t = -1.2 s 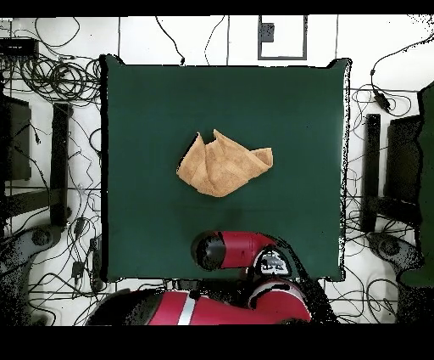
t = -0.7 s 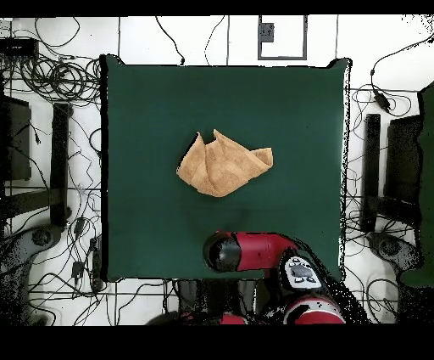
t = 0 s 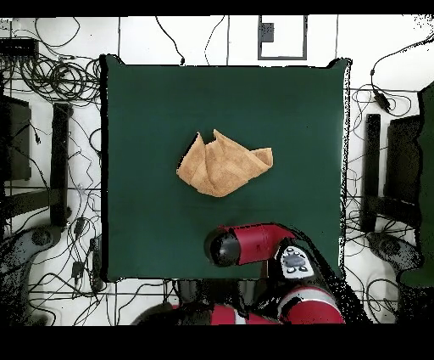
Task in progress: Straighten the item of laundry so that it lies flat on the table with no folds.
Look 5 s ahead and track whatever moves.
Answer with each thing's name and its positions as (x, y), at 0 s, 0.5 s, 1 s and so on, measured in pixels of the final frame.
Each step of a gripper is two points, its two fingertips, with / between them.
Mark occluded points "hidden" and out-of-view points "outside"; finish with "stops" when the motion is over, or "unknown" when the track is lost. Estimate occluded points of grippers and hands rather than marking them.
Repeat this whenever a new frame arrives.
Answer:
gripper: (237, 238)/(237, 238) (238, 231)/(238, 231) (239, 231)/(239, 231) (239, 231)/(239, 231) (238, 231)/(238, 231) (238, 231)/(238, 231) (238, 230)/(238, 230) (234, 221)/(234, 221) (228, 222)/(228, 222) (224, 227)/(224, 227) (223, 230)/(223, 230)

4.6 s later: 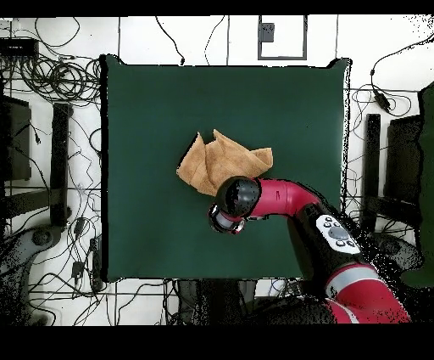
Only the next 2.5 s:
gripper: (224, 227)/(224, 227) (224, 232)/(224, 232) (239, 232)/(239, 232) (259, 234)/(259, 234) (255, 236)/(255, 236) (255, 236)/(255, 236)

